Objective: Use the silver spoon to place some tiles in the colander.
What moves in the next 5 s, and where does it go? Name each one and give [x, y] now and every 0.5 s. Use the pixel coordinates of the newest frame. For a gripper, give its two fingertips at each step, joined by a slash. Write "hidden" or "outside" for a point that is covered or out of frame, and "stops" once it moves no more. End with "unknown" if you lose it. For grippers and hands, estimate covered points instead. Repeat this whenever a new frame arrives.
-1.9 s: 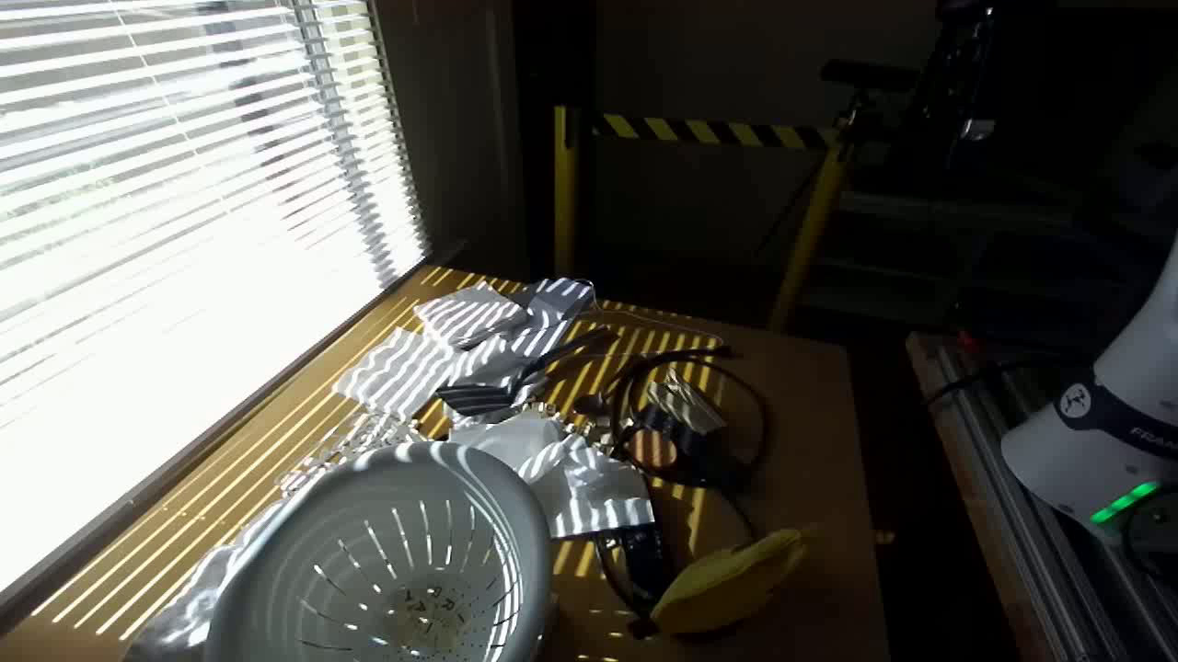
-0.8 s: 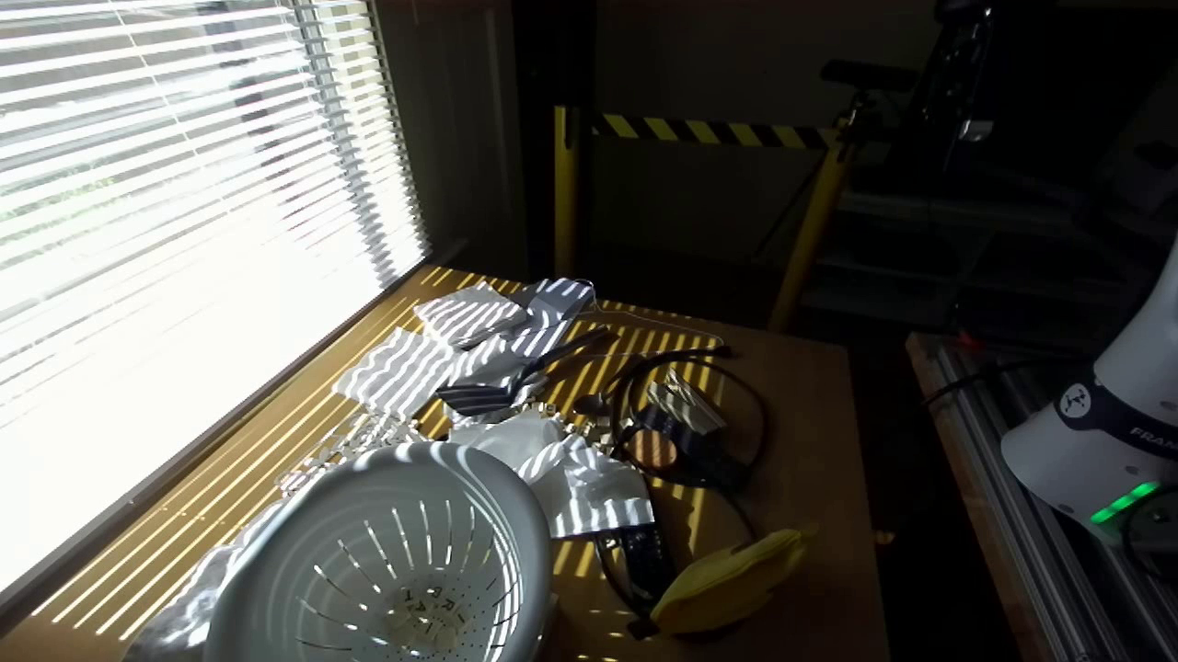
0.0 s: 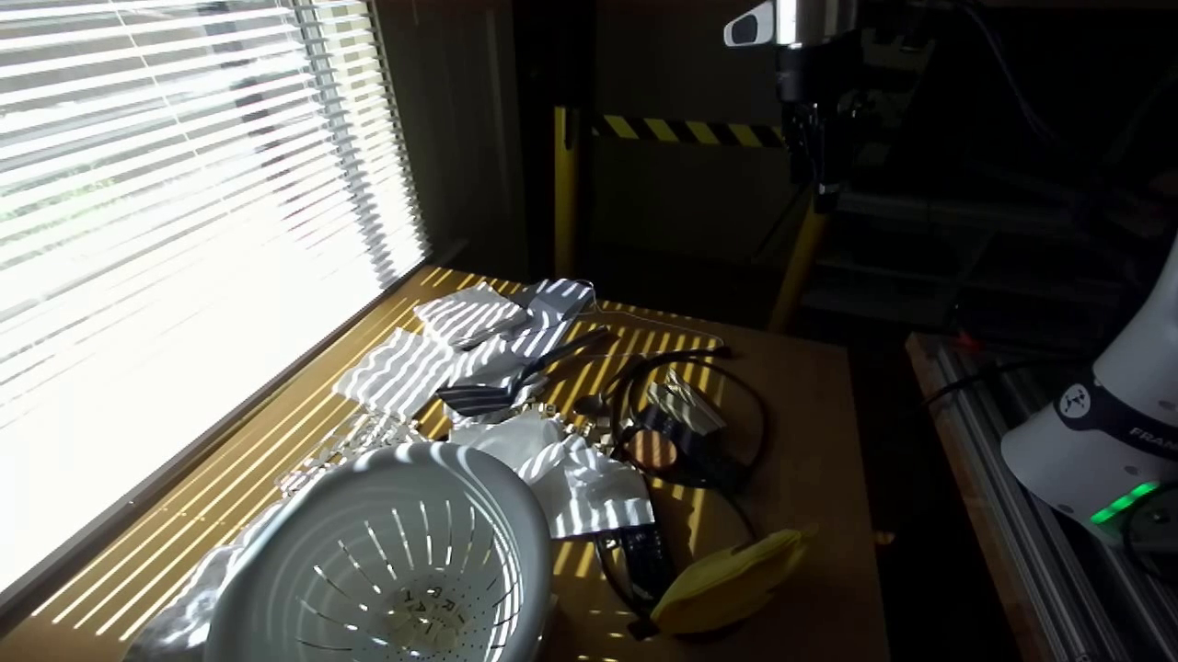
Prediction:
gripper: [799, 180]/[821, 208] [755, 180]/[769, 212] [753, 182]/[768, 213] [697, 224]/[726, 251] [664, 258]/[700, 282] [647, 260]/[685, 285] [642, 308]/[681, 333] [644, 322]/[681, 348] [603, 322]/[639, 354] [595, 352]/[631, 384] [585, 358]/[621, 390]

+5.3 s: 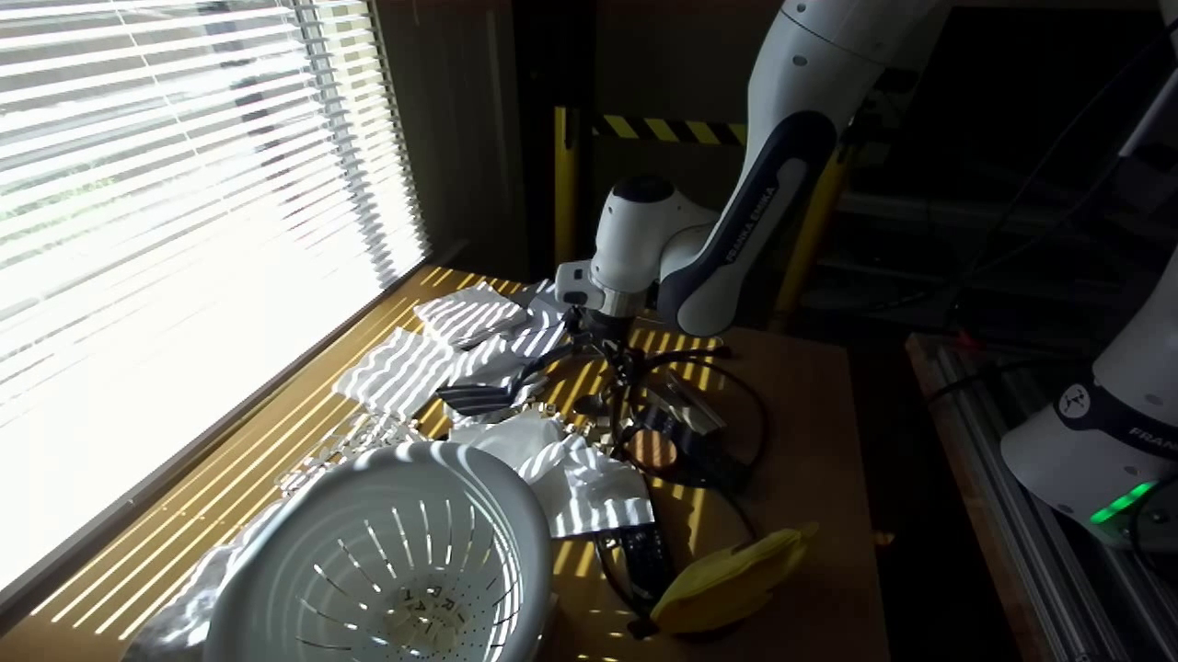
gripper: [578, 357]/[613, 388] [575, 362]/[612, 391] [575, 360]/[614, 385] [573, 363]/[614, 385] [573, 365]/[613, 387] [578, 373]/[616, 391] [599, 385]/[616, 393] [612, 389]/[616, 391] [608, 375]/[622, 382] [603, 368]/[638, 387] [601, 366]/[637, 389]

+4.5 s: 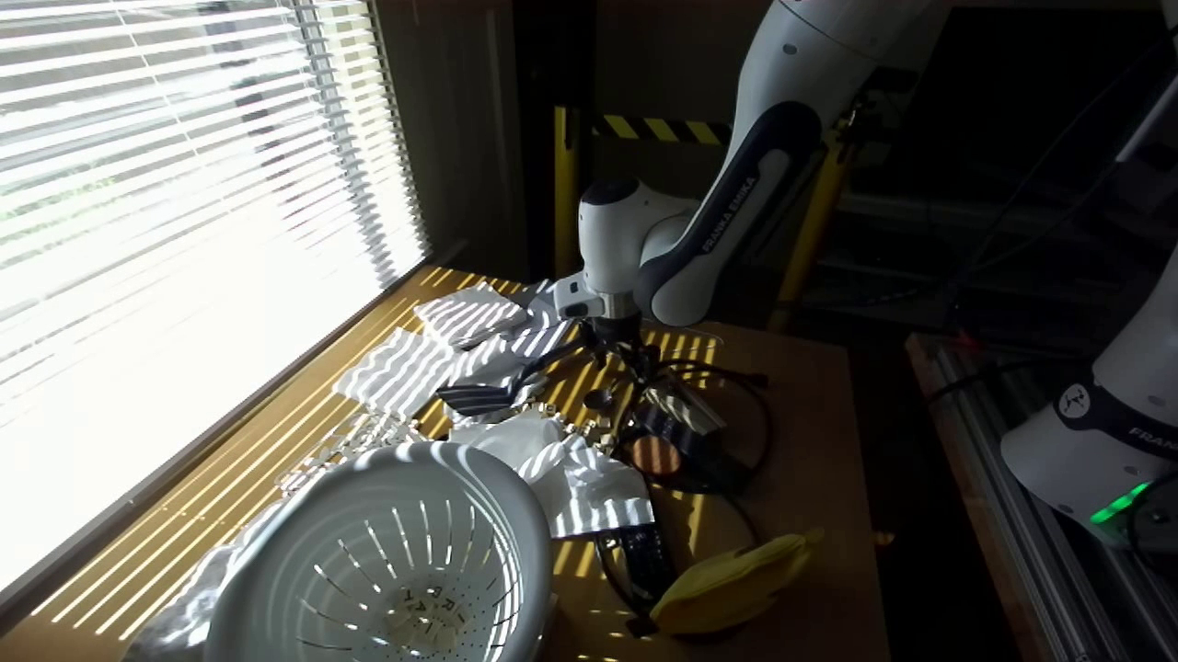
silver spoon: [617, 381] [617, 381] [617, 381] [617, 381] [617, 381] [617, 381] [613, 378] [610, 373] [622, 360] [633, 351] [639, 349]
gripper: [603, 368]/[637, 386] [601, 366]/[637, 389] [595, 363]/[633, 388] [594, 362]/[630, 386] [596, 365]/[629, 387] [595, 370]/[623, 389] [597, 374]/[618, 388] [605, 380]/[609, 382] [617, 367]/[620, 369] [622, 356]/[626, 357] [629, 356]/[633, 358]

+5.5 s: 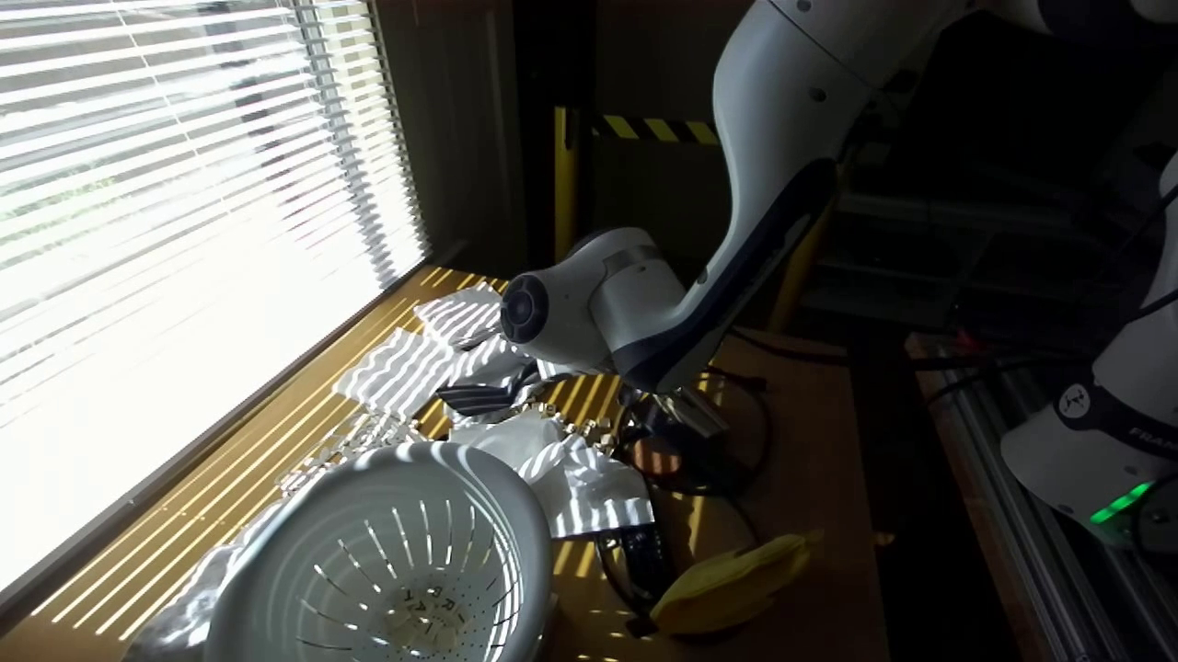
silver spoon: [652, 344] hidden hidden hidden hidden hidden [592, 370] [581, 370] [562, 358] [551, 318] [532, 308]
crumpled white paper towel: [556, 473] [556, 473] [556, 476] [559, 488] stops
gripper: [645, 360]/[649, 362] [632, 354]/[636, 357] [614, 372]/[618, 374] [602, 388]/[606, 390] [588, 399]/[592, 401] [556, 409]/[561, 411] [537, 410]/[541, 412] [538, 400]/[542, 402] [554, 368]/[559, 369] [546, 321]/[551, 322] [516, 325]/[522, 325]

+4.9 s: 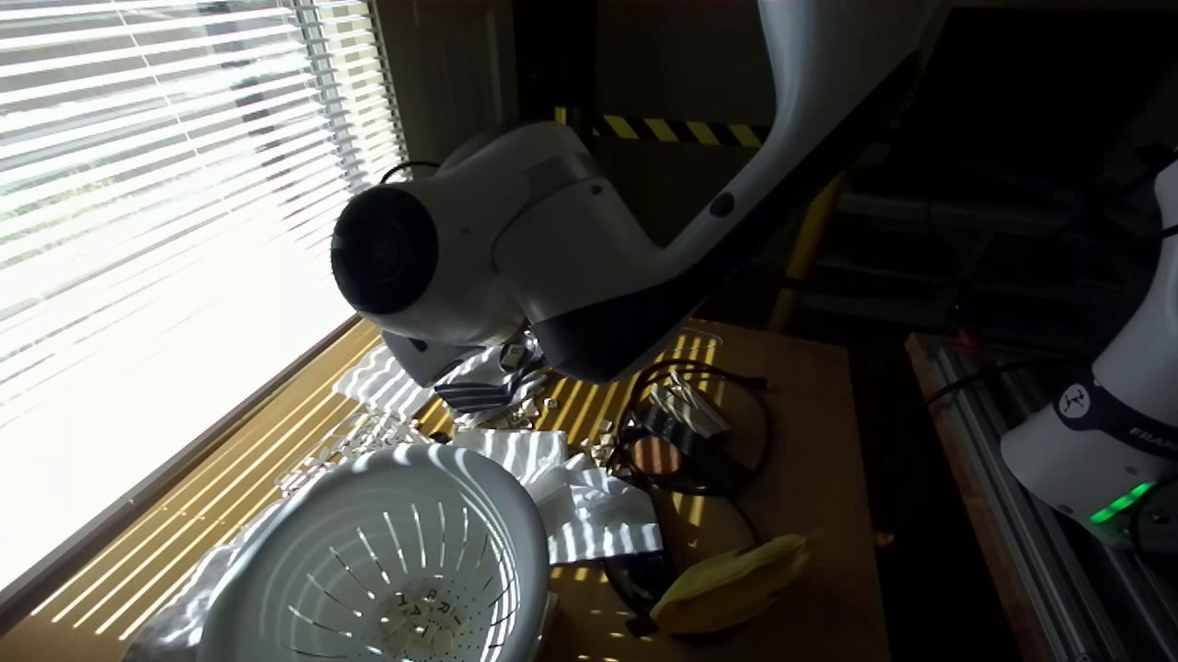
silver spoon: [532, 307] [528, 309] [501, 314] [462, 326] hidden [329, 416] [339, 405] [342, 393] [394, 336] hidden [515, 379]
gripper: [520, 320]/[525, 321] [519, 323]/[524, 323] [489, 328]/[495, 328] [438, 347]/[445, 347] [386, 394]/[394, 392] [322, 411]/[331, 408] [330, 391]/[339, 389] [331, 378]/[340, 376] [381, 333]/[388, 333] [439, 341]/[445, 342] [496, 388]/[500, 390]

